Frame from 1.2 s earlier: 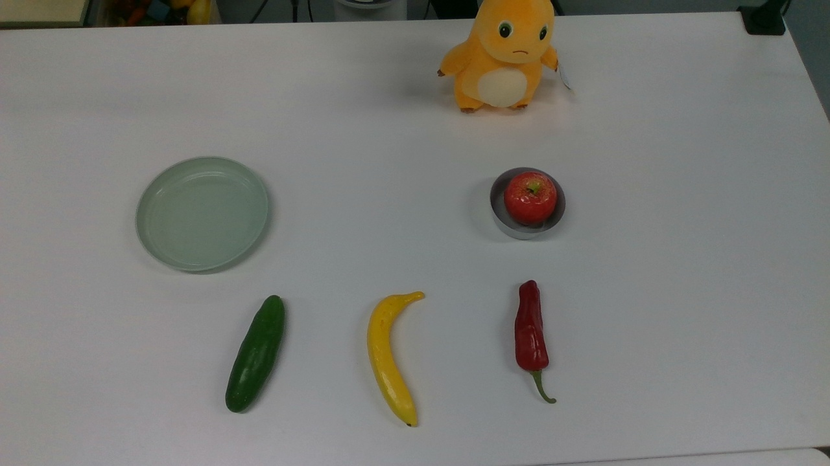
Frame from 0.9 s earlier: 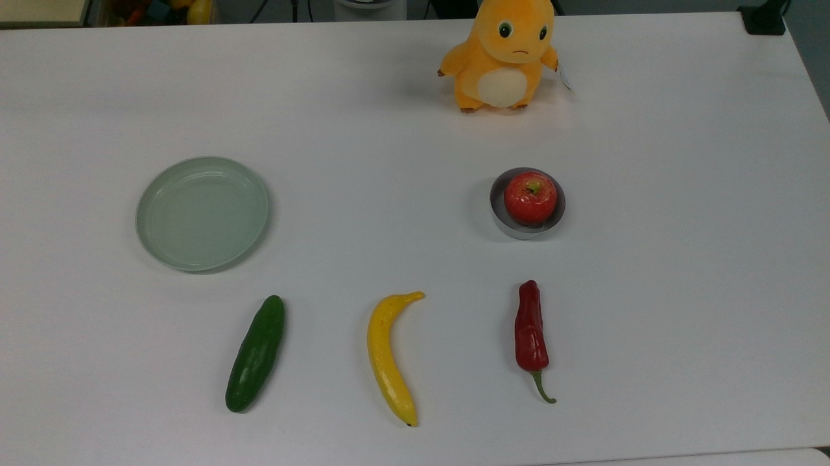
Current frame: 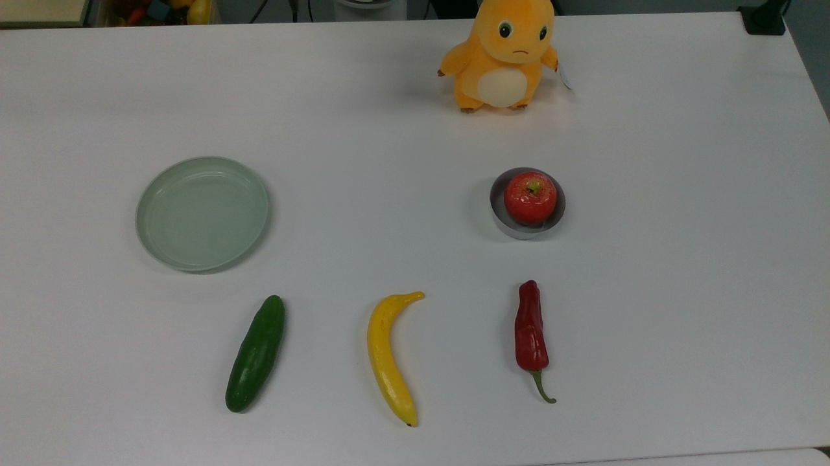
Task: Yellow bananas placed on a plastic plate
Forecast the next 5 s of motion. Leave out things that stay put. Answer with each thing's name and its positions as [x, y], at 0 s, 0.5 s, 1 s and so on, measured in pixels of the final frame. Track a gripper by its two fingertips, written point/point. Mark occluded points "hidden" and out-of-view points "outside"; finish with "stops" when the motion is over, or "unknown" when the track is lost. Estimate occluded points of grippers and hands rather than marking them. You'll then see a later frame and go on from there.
yellow banana: [388, 355] [388, 355] [388, 355] [388, 355] [388, 355] [388, 355] [388, 355] [388, 355] [386, 353] [380, 352] [351, 319]
gripper: [297, 8]/outside [302, 50]/[371, 36] [303, 108]/[371, 97] [303, 161]/[372, 151] [305, 237]/[377, 233] [316, 293]/[383, 291] [341, 326]/[403, 327] [346, 334]/[406, 333] [357, 339]/[395, 338] [362, 342]/[383, 341] [332, 309]/[355, 310]

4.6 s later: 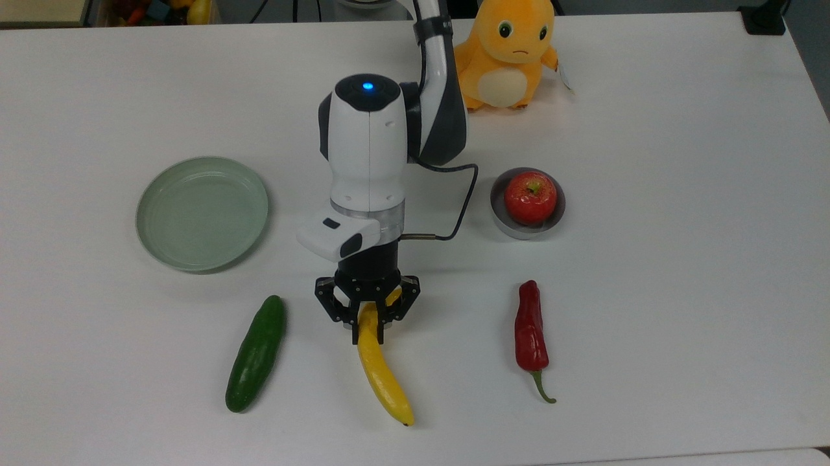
yellow banana: [377, 352] [340, 308] [256, 247] [203, 210] [176, 193] [174, 192] [187, 197] stops
gripper: [357, 341]/[379, 340] [321, 296]/[344, 297] [243, 226]/[264, 232] [192, 186]/[210, 195] [163, 166]/[179, 177] [169, 172]/[185, 182] [158, 158]/[201, 187] [142, 138]/[190, 171] [169, 35]/[226, 66] outside/[343, 5] outside

